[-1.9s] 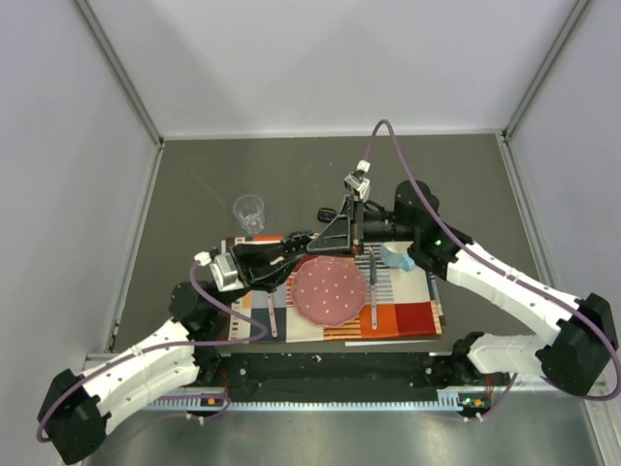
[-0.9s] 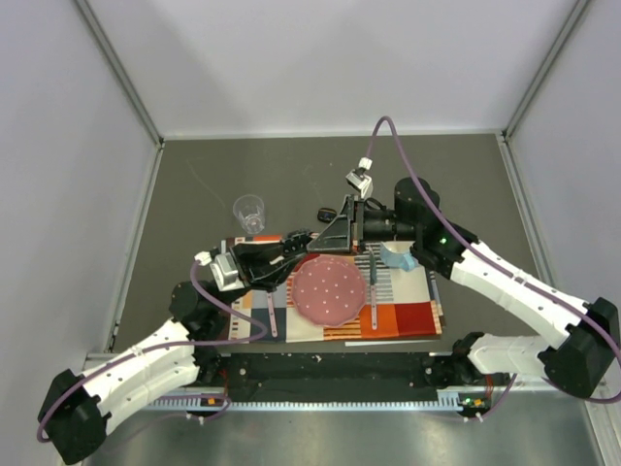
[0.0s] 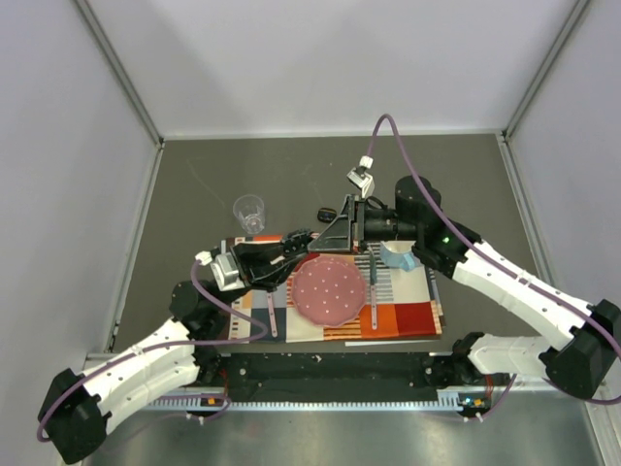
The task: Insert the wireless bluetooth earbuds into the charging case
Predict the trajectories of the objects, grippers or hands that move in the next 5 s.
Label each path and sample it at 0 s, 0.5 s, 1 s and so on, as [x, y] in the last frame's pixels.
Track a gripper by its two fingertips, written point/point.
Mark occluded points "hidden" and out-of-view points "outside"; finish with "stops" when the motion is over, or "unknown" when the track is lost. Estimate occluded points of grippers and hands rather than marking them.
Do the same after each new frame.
black earbud charging case: [297, 240] [295, 241] [292, 242] [289, 247] [286, 253] [286, 255] [287, 256] [290, 256] stops
robot's left gripper: [302, 241]/[307, 251] [303, 241]/[308, 251] [298, 242]/[304, 252] [289, 245]/[294, 255] [289, 252]/[293, 262] [290, 254]/[295, 266] [291, 255]/[296, 266] [296, 255]/[301, 265] stops
robot's right gripper: [309, 247]/[311, 248] [309, 247]/[311, 248] [316, 240]/[324, 242] [426, 222]/[441, 234] [463, 260]/[471, 270] [463, 265]/[469, 271] [461, 265]/[466, 270] [457, 264]/[461, 269] [455, 266]/[460, 271] [456, 269]/[461, 274] [457, 272]/[461, 277]

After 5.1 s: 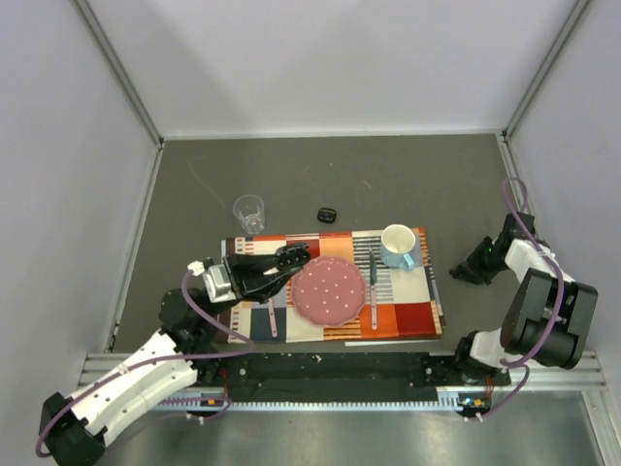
black earbud charging case: [293, 254] [294, 254] [295, 254] [295, 253] [292, 254] [292, 253] [292, 253] [292, 253] [294, 254] [298, 258] [305, 263]
black earbud: [454, 273] [451, 276] [447, 280] [446, 282] [446, 282] [446, 282] [446, 282] [446, 278] [448, 272] [443, 209] [389, 207]
robot's left gripper: [297, 254]/[301, 264] [298, 254]/[302, 264] [298, 253]/[303, 264] [298, 253]/[303, 264] [297, 254]/[301, 264] [296, 253]/[301, 263] [296, 252]/[300, 263] [296, 252]/[301, 262] [298, 252]/[302, 262] [301, 257]/[306, 268] [308, 262]/[311, 273]
robot's right gripper: [456, 272]/[460, 277] [452, 268]/[456, 273] [452, 268]/[456, 273] [450, 265]/[456, 272] [447, 271]/[452, 280] [445, 279]/[448, 284] [445, 281]/[448, 286] [445, 278]/[447, 282] [450, 277]/[450, 277] [447, 212]/[447, 212] [382, 207]/[382, 207]

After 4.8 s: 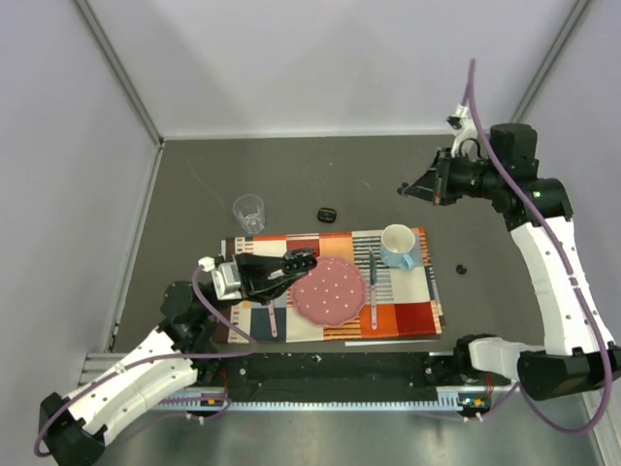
black earbud charging case: [300, 260] [312, 266] [322, 272] [326, 276] [326, 278] [327, 283] [326, 288] [327, 288] [327, 286] [328, 280] [325, 276]
black earbud: [403, 188] [372, 230] [349, 261] hidden hidden hidden hidden hidden hidden hidden [329, 277]
robot's left gripper: [303, 259]/[307, 270] [315, 268]/[317, 279] [326, 271]/[326, 283] [330, 274]/[329, 285] [331, 277]/[330, 288] [332, 283]/[330, 293] [331, 289]/[329, 299] [332, 288]/[330, 298] [332, 286]/[330, 296] [333, 280]/[331, 291] [329, 272]/[329, 283]
robot's right gripper: [406, 191]/[406, 191] [365, 237]/[365, 237] [349, 265]/[349, 265] [336, 273]/[336, 273] [332, 275]/[332, 275] [329, 281]/[329, 281] [329, 287]/[329, 287] [328, 288]/[328, 284] [325, 287]/[325, 281] [317, 278]/[317, 273] [314, 258]/[318, 241]

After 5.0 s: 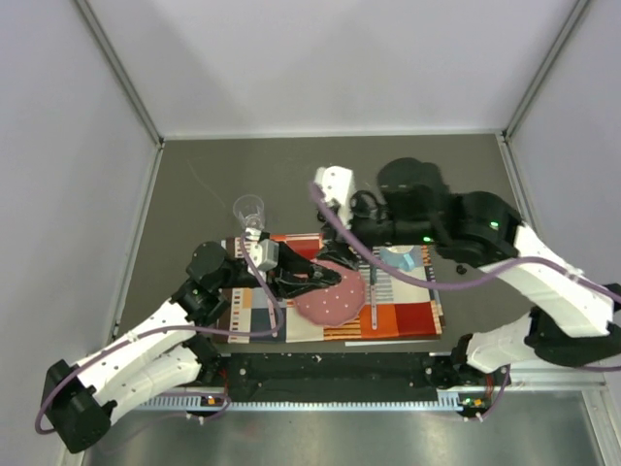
black earbud charging case: [325, 276] [313, 262] [304, 248] [300, 243] [300, 242] [298, 242] [296, 241] [300, 246] [304, 254] [301, 240] [303, 233]
black earbud: [329, 277] [317, 262] [309, 248] [305, 243] [305, 242] [303, 242] [301, 241] [304, 246] [309, 254] [306, 240] [308, 233]
robot's left gripper: [328, 272]/[329, 283] [317, 258]/[320, 270] [304, 240]/[308, 250] [303, 239]/[308, 249] [303, 239]/[307, 249] [301, 239]/[306, 249] [300, 236]/[305, 246] [302, 238]/[307, 248] [308, 249]/[312, 260] [303, 236]/[308, 246] [303, 225]/[309, 233]
robot's right gripper: [316, 254]/[321, 233] [388, 188]/[411, 179] [327, 248]/[342, 233] [315, 243]/[332, 230] [313, 241]/[330, 228] [310, 242]/[325, 229] [308, 243]/[322, 230] [308, 243]/[323, 230] [310, 226]/[325, 216] [309, 218]/[325, 209] [314, 235]/[327, 225]

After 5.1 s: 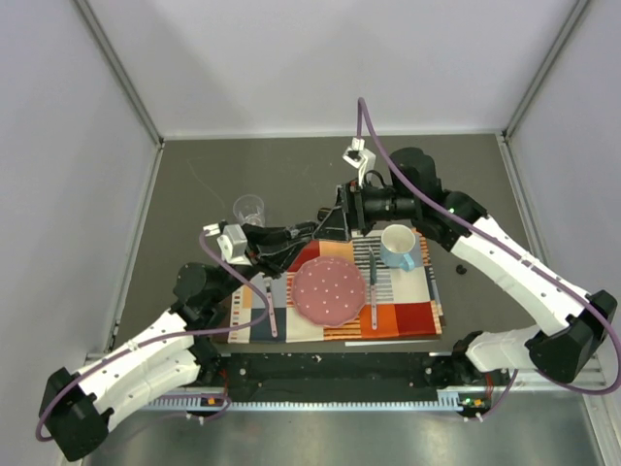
black earbud charging case: [304, 231] [305, 237] [306, 239] [306, 240] [308, 243] [304, 239] [300, 239] [295, 241] stops
black earbud: [309, 231] [310, 237] [310, 239] [311, 240] [313, 246] [309, 242] [305, 241] [300, 243] stops
robot's left gripper: [305, 227]/[310, 235] [307, 234]/[312, 244] [309, 236]/[313, 246] [310, 238]/[314, 249] [313, 244]/[317, 254] [306, 239]/[311, 249] [303, 237]/[308, 247] [297, 240]/[302, 250] stops
robot's right gripper: [314, 235]/[327, 226] [315, 241]/[327, 231] [316, 243]/[327, 233] [316, 243]/[327, 234] [314, 236]/[325, 228] [314, 232]/[326, 223] [376, 190]/[390, 187] [447, 233]/[460, 250] [458, 256]/[466, 272] [457, 265]/[461, 275] [461, 268]/[463, 272]

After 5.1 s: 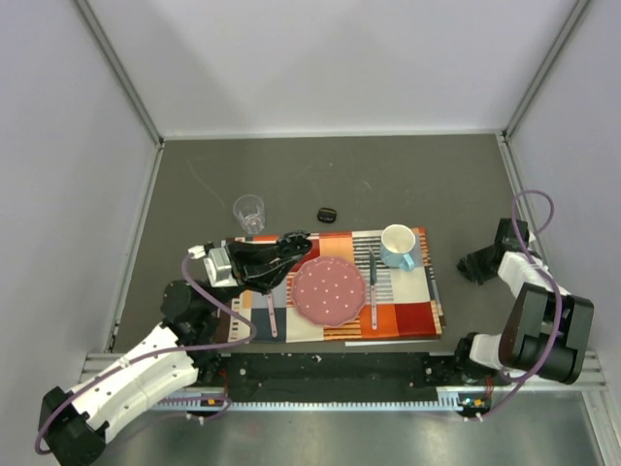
black earbud charging case: [295, 245] [297, 245] [297, 245] [297, 245] [295, 245] [294, 246] [294, 245] [295, 245] [296, 245] [302, 246] [308, 248]
black earbud: [300, 247] [301, 247] [302, 247] [302, 247] [300, 247] [299, 248] [299, 247] [300, 247] [300, 247] [306, 248] [312, 249]
black earbud: [462, 267] [465, 264] [467, 262] [463, 259] [464, 258] [464, 258] [463, 258] [461, 253] [453, 240] [410, 189] [383, 208]
robot's left gripper: [298, 243]/[303, 253] [299, 243]/[304, 253] [300, 243]/[305, 253] [300, 243]/[304, 253] [299, 243]/[304, 253] [296, 244]/[300, 254] [298, 243]/[302, 253] [299, 243]/[303, 253] [299, 243]/[303, 253] [305, 245]/[309, 255] [313, 249]/[316, 259]
robot's right gripper: [461, 268]/[463, 272] [466, 264]/[468, 269] [469, 264]/[470, 267] [470, 263]/[470, 263] [466, 254]/[467, 255] [467, 257]/[473, 264] [468, 258]/[471, 262] [464, 252]/[465, 254] [460, 248]/[460, 248] [408, 168]/[408, 168] [377, 224]/[377, 224]

